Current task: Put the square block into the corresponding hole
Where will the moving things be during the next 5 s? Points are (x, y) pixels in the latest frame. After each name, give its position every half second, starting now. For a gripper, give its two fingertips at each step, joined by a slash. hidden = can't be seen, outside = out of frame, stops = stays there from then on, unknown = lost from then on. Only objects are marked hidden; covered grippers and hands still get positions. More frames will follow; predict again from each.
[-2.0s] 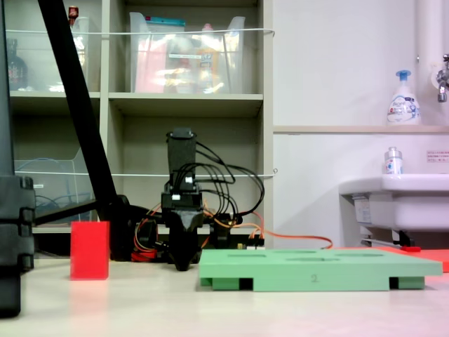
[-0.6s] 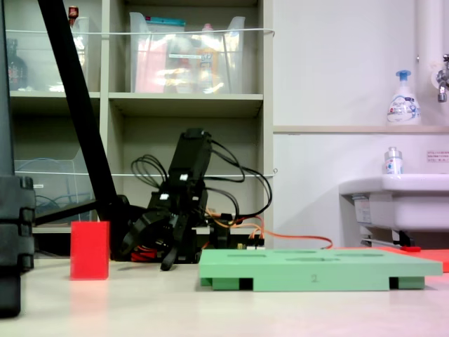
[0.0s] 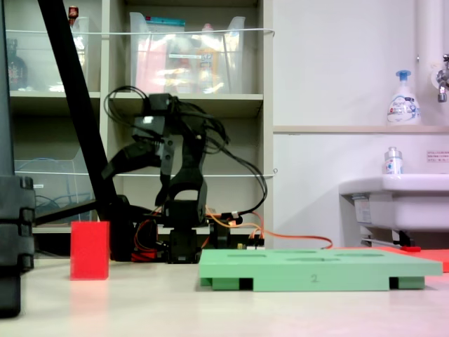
red square block: (90, 251) (90, 251) (91, 250) (95, 249) (100, 242) (138, 211) (201, 196) (229, 211) (244, 223) (252, 225) (252, 225)
gripper: (151, 212)/(161, 201) (139, 205)/(140, 207) (131, 225)/(129, 234) (127, 247)/(126, 254) (128, 244)/(127, 251) (147, 202)/(158, 199) (191, 202)/(222, 199) (205, 213)/(239, 213) (215, 224)/(251, 225) (222, 228)/(259, 229) (221, 226)/(258, 226)

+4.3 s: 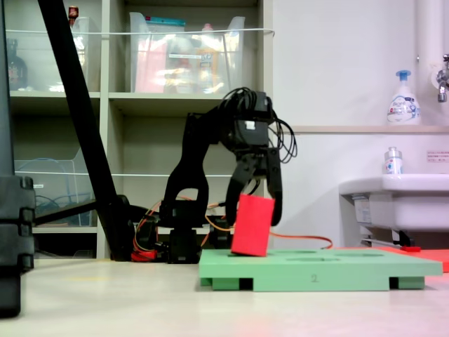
red square block: (253, 225) (252, 225) (252, 225) (252, 225) (251, 217) (250, 217) (250, 226) (250, 227) (250, 231) (247, 242) (244, 249)
gripper: (222, 227)/(259, 228) (222, 227)/(258, 228) (221, 226)/(258, 226) (221, 226)/(257, 226) (220, 213)/(257, 211) (219, 219)/(255, 219) (221, 230)/(258, 232) (221, 223)/(257, 225) (220, 228)/(256, 230) (209, 241)/(256, 248) (185, 190)/(252, 183)

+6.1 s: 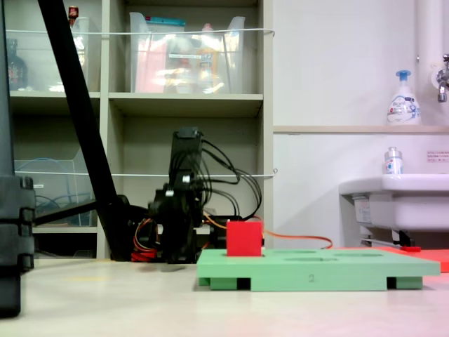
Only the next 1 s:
gripper: (178, 290)/(178, 255) (181, 299)/(180, 277) (181, 299)/(180, 277)

